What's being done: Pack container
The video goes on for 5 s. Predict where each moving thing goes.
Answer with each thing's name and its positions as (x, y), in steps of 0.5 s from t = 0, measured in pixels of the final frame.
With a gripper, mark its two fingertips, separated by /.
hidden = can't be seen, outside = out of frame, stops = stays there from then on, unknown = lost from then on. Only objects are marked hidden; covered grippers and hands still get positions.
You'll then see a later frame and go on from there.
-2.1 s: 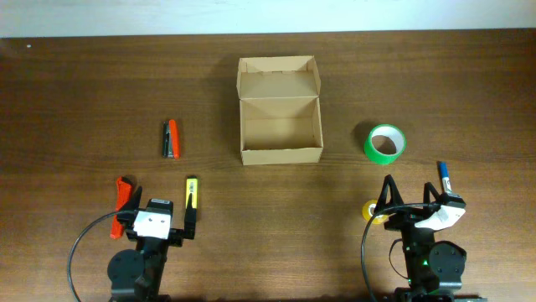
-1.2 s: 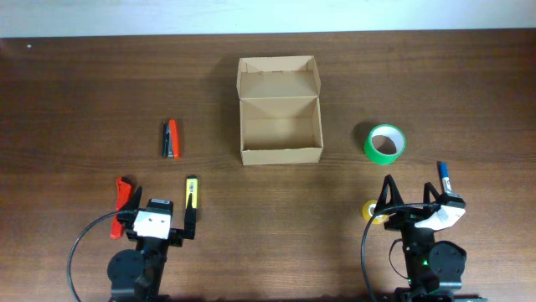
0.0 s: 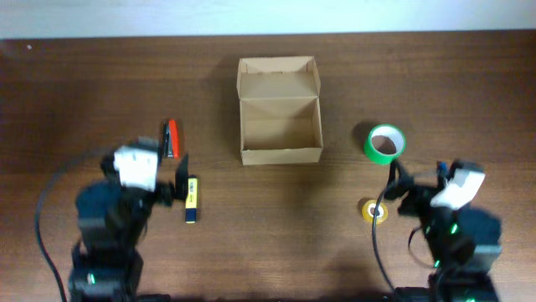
green tape roll: (384, 143) (384, 143) (384, 143) (385, 148) (387, 156) (388, 98) (301, 109) (302, 109) (301, 115) (298, 126) (294, 131)
robot's left gripper: (136, 143)/(185, 153) (137, 97)/(181, 111) (136, 111)/(179, 124) (137, 115)/(180, 128) (137, 115)/(180, 128) (136, 115)/(179, 128) (136, 116)/(179, 128) stops
robot's right gripper: (395, 159)/(437, 166) (382, 108)/(423, 115) (361, 126)/(392, 127) (355, 144)/(384, 145) (367, 158)/(368, 158) (370, 101)/(370, 101) (277, 116)/(277, 115) (288, 119)/(288, 119) (285, 127)/(285, 127) (284, 136)/(284, 136) (279, 138)/(294, 128)

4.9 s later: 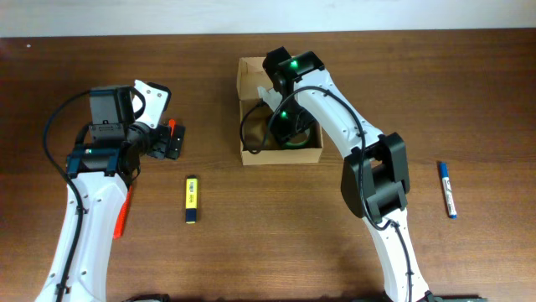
blue and white marker: (447, 190) hidden (447, 190) (447, 190) (447, 190) (447, 190) (445, 185) (440, 173) (398, 98) (325, 88) (285, 125)
robot's left gripper: (137, 119)/(180, 132) (136, 119)/(179, 132) (134, 114)/(177, 127) (133, 114)/(176, 127) (131, 114)/(175, 127) (131, 114)/(175, 127) (131, 114)/(175, 127) (131, 112)/(174, 125) (131, 111)/(174, 124) stops
robot's right gripper: (279, 143)/(292, 134) (342, 85)/(373, 74) (434, 168)/(471, 171) (441, 175)/(472, 177) (438, 182)/(463, 184) (436, 185)/(458, 187) (445, 189)/(447, 189) (435, 177)/(435, 177) (422, 82)/(422, 82) (306, 92)/(306, 92) (274, 126)/(274, 126)

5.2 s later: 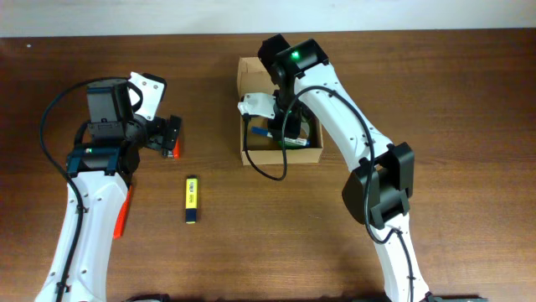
blue and white marker: (281, 137) (280, 148) hidden hidden hidden hidden hidden hidden hidden hidden hidden
robot's right gripper: (277, 137)/(277, 137) (279, 152)/(279, 152) (268, 144)/(276, 120) (334, 90)/(350, 83) (369, 197)/(395, 194) (359, 207)/(381, 207) (355, 212)/(376, 212) (362, 212)/(365, 212) (369, 172)/(373, 172) (361, 91)/(362, 91) (305, 126)/(305, 125)

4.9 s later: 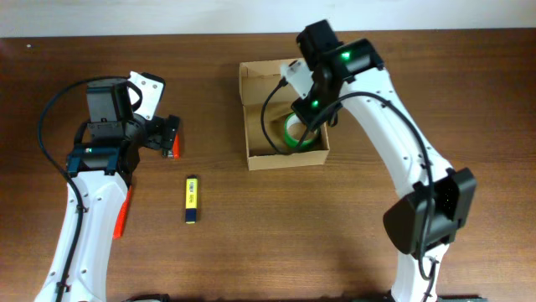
orange and black stapler: (171, 138) (171, 138) (171, 138) (171, 138) (171, 138) (171, 138) (171, 138) (179, 133) (205, 115) (230, 98) (260, 95)
robot's left gripper: (127, 107)/(171, 120) (127, 107)/(171, 120) (127, 107)/(171, 120) (127, 107)/(171, 120) (116, 125)/(166, 132) (131, 102)/(160, 103) (146, 131)/(181, 130) (158, 146)/(188, 145) (170, 146)/(177, 145) (189, 98)/(196, 100) (269, 99)/(272, 107)
robot's right gripper: (308, 118)/(308, 118) (300, 124)/(300, 124) (296, 129)/(297, 127) (285, 114)/(300, 98) (430, 89)/(482, 93) (413, 110)/(457, 115) stops

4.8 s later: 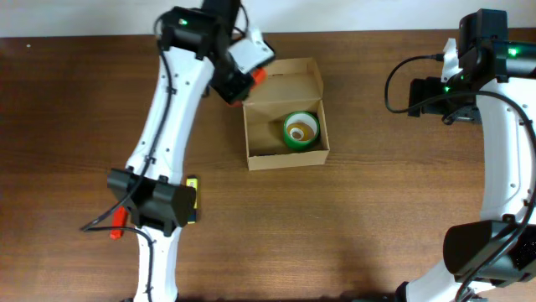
orange and black stapler: (247, 86) (285, 112) (288, 138) (288, 152) (286, 158) stops
yellow highlighter with dark cap: (191, 199) hidden hidden hidden (191, 199) (191, 199) (191, 199) (193, 198) (198, 195) (219, 127) (261, 112)
robot's left gripper: (242, 88)/(247, 94) (279, 110)/(281, 117) (276, 146)/(278, 152) (284, 144)/(287, 156) (274, 110)/(284, 133) (179, 113)/(201, 126) (179, 198)/(202, 198) (185, 204)/(209, 204) (196, 197)/(203, 197) (217, 124)/(224, 128) (263, 107)/(267, 113)
robot's right gripper: (411, 109)/(455, 114) (411, 109)/(455, 114) (411, 109)/(455, 114) (410, 110)/(454, 115) (409, 109)/(453, 115) (408, 116)/(452, 121) (409, 115)/(452, 119) (409, 114)/(452, 119) (409, 114)/(452, 119) (475, 122)/(520, 139) (479, 121)/(524, 139)

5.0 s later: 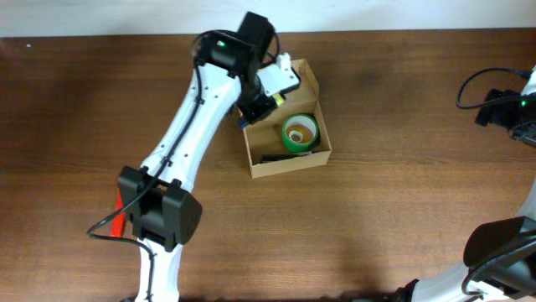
yellow highlighter with dark cap: (261, 112) (277, 127) (284, 142) (286, 152) hidden hidden hidden hidden hidden hidden hidden
robot's left gripper: (263, 107)/(267, 113) (284, 121)/(286, 128) (283, 143)/(285, 149) (283, 150)/(285, 158) (282, 122)/(288, 136) (158, 114)/(175, 122) (112, 189)/(123, 190) (113, 203)/(126, 203) (121, 200)/(128, 201) (115, 201)/(136, 202) (122, 200)/(129, 200)

